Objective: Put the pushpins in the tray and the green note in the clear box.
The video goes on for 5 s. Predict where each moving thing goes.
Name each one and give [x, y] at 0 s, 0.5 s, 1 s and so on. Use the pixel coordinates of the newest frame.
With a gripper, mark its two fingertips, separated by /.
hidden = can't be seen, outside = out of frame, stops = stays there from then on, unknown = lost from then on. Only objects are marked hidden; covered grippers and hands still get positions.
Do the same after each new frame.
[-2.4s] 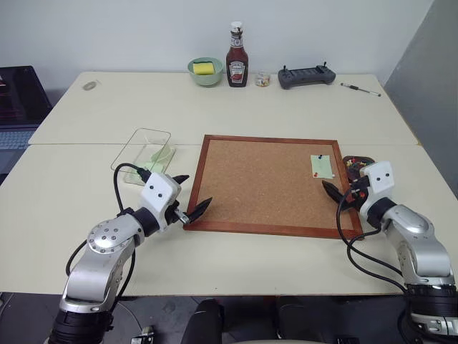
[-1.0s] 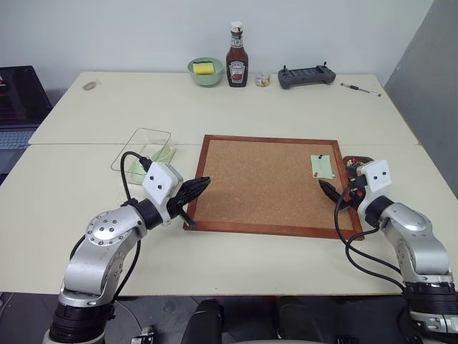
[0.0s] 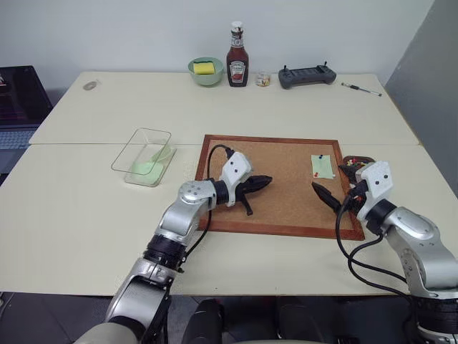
left gripper: [272, 178]/[272, 179] [275, 184]/[275, 185] [275, 186]/[275, 188] [276, 187]/[276, 189] stops
right gripper: [312, 182]/[339, 166] [310, 173]/[338, 160] [305, 164]/[331, 154] [309, 160]/[325, 154] [312, 154]/[322, 151] [315, 148]/[318, 146] [339, 156]/[341, 155] [356, 167]/[359, 164] [350, 170]/[360, 163] [330, 178]/[348, 168] [328, 178]/[340, 173]

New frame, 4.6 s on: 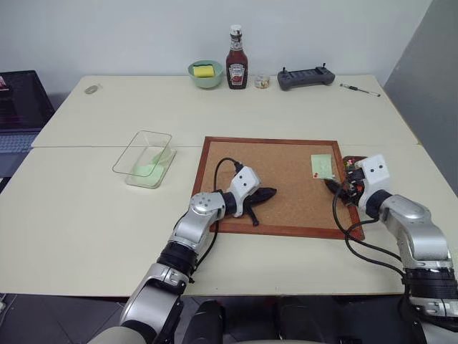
green note: [321, 166] [321, 166] [321, 166] [321, 166] [321, 166] [321, 166] [321, 166] [321, 166] [321, 166] [314, 161] [306, 156]
white pushpin: [333, 176] [333, 176] [333, 176] [333, 161] hidden hidden hidden [368, 166] stops
red pushpin: [316, 174] [316, 174] [316, 174] [316, 174] [316, 174] [316, 174] [316, 174] [316, 174] hidden hidden [300, 168]
left gripper: [277, 190]/[277, 191] [277, 190]/[277, 191] [276, 190]/[276, 191] [276, 190]/[276, 191] [275, 191]/[275, 192] [276, 191]/[276, 192] [276, 191]/[276, 192] [276, 191]/[276, 192] [275, 191]/[275, 192] [272, 188]/[274, 191] [269, 185]/[273, 190]
right gripper: [324, 180]/[344, 171] [328, 177]/[339, 173] [331, 176]/[334, 174] [333, 162]/[335, 160] [366, 170]/[368, 168] [359, 171]/[364, 168] [326, 168]/[343, 159] [301, 176]/[316, 167] [311, 175]/[314, 172] [305, 171]/[308, 169] [298, 168]/[301, 165]

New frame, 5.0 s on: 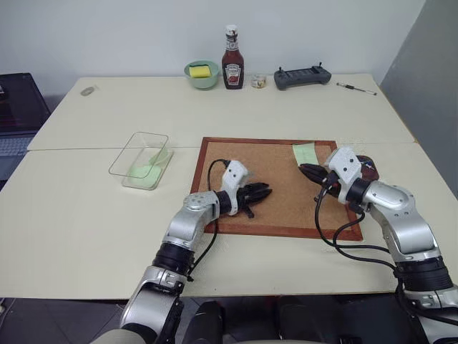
green note: [306, 156] [293, 161] [289, 157] [285, 153] [281, 152] [278, 151] [276, 150] [274, 149] [273, 152] [272, 159] [270, 167]
red pushpin: [300, 168] [288, 174] [283, 172] [280, 169] [277, 170] [275, 168] [274, 164] [276, 159] hidden hidden hidden
left gripper: [269, 185]/[273, 190] [263, 167]/[275, 172] [283, 156]/[288, 158] [292, 149]/[296, 150] [292, 145]/[296, 146] [289, 147]/[293, 148] [289, 146]/[290, 147] [285, 143]/[287, 143] [282, 141]/[284, 142] [279, 146]/[280, 146] [278, 153]/[280, 153]
right gripper: [298, 168]/[301, 165] [286, 175]/[288, 172] [282, 173]/[284, 170] [278, 171]/[280, 167] [275, 172]/[277, 168] [272, 170]/[275, 166] [272, 166]/[275, 161] [274, 160]/[276, 156] [273, 156]/[275, 153] [305, 145]/[307, 142] [344, 163]/[346, 160]

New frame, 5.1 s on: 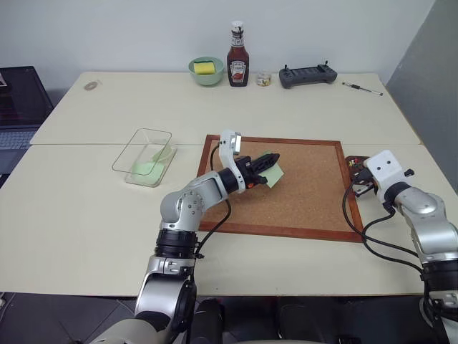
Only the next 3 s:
green note: [269, 169] [269, 169] [259, 162] [223, 154] [144, 155] [143, 161] [145, 162]
left gripper: [278, 154]/[280, 155] [279, 154]/[281, 155] [268, 146]/[269, 147] [232, 136]/[234, 138] [145, 132]/[147, 134] [121, 135]/[132, 139] [114, 136]/[140, 140]
right gripper: [352, 168]/[354, 166] [351, 169]/[356, 166] [338, 169]/[355, 155] [308, 172]/[330, 148] [246, 187]/[256, 154] [233, 189]/[242, 155] [232, 189]/[241, 155]

